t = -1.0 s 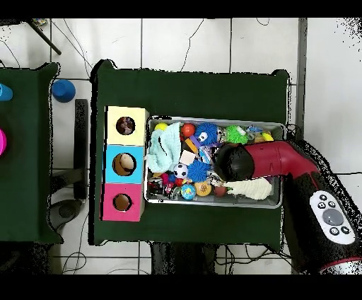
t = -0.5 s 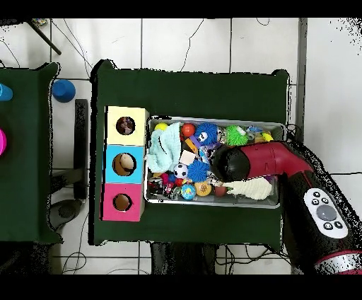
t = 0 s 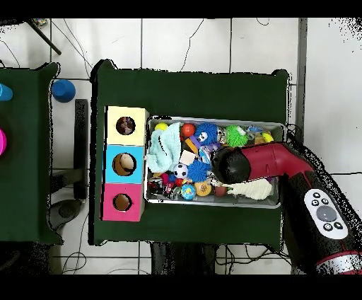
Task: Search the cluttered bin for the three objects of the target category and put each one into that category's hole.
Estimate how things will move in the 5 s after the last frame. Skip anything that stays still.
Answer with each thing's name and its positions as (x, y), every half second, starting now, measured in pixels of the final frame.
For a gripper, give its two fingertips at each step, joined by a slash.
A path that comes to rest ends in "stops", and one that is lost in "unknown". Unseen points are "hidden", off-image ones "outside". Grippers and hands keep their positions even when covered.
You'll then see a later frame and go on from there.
cream knitted cloth: (250, 187) (250, 187) (250, 187) (250, 187) (250, 187) (248, 185) (245, 178) (243, 173) (242, 173) (243, 178) (233, 182)
orange striped tiger toy: hidden hidden hidden (228, 168) (228, 168) (227, 166) (227, 166) (225, 163) (225, 162) stops
gripper: (220, 154)/(231, 151) (223, 155)/(234, 153) (227, 157)/(238, 155) (232, 160)/(242, 157) (240, 162)/(251, 160) (242, 167)/(253, 165) (236, 174)/(247, 172) (234, 166)/(234, 166) (234, 165)/(234, 165) (232, 177)/(232, 177) (229, 185)/(229, 185)

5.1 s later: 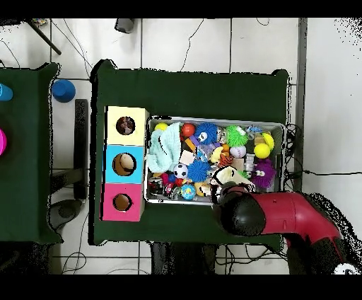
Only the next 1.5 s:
cream knitted cloth: (231, 183) (225, 184) (215, 190) (206, 196)
gripper: (228, 185)/(228, 185) (224, 185)/(224, 185) (220, 193)/(220, 193) (211, 208)/(211, 208)

